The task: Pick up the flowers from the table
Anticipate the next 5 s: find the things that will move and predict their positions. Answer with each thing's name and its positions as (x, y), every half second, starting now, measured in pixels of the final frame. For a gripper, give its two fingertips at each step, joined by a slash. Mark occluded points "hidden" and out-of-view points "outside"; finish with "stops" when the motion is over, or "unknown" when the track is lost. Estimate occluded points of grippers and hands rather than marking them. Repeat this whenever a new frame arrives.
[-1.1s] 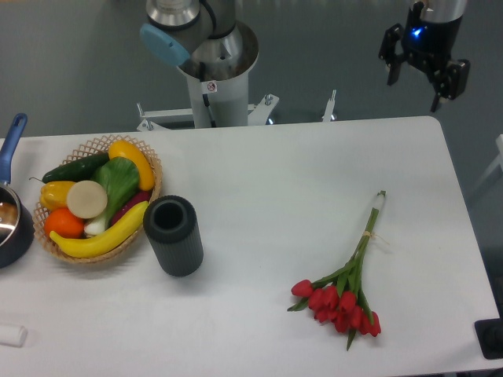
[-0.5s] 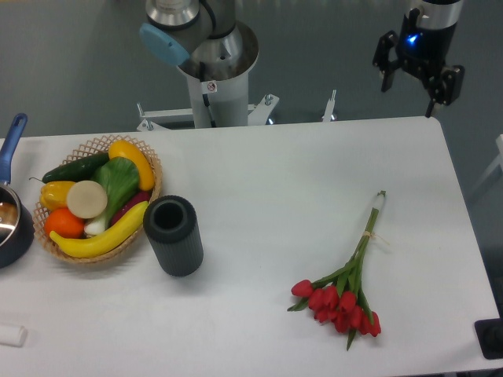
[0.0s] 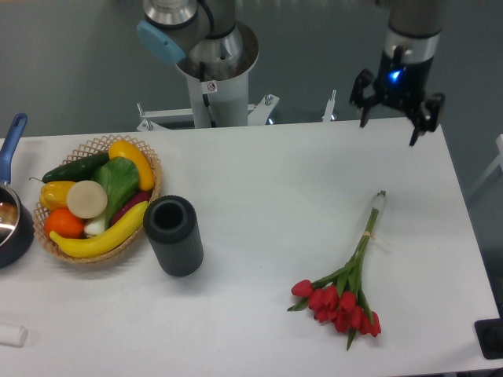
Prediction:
bunch of red tulips: (347, 288) (347, 288) (347, 288) (347, 288) (347, 288) (347, 288) (347, 288) (347, 288) (342, 287) (342, 284) (351, 277)
gripper: (412, 140)/(366, 124) (388, 186)/(345, 169) (382, 223)/(341, 206) (382, 242)/(341, 225) (373, 259)/(335, 240) (373, 265)/(335, 245) (373, 262)/(339, 246) (367, 262)/(342, 249) (361, 263)/(348, 257) (361, 262)/(351, 257) (374, 251)/(362, 247)

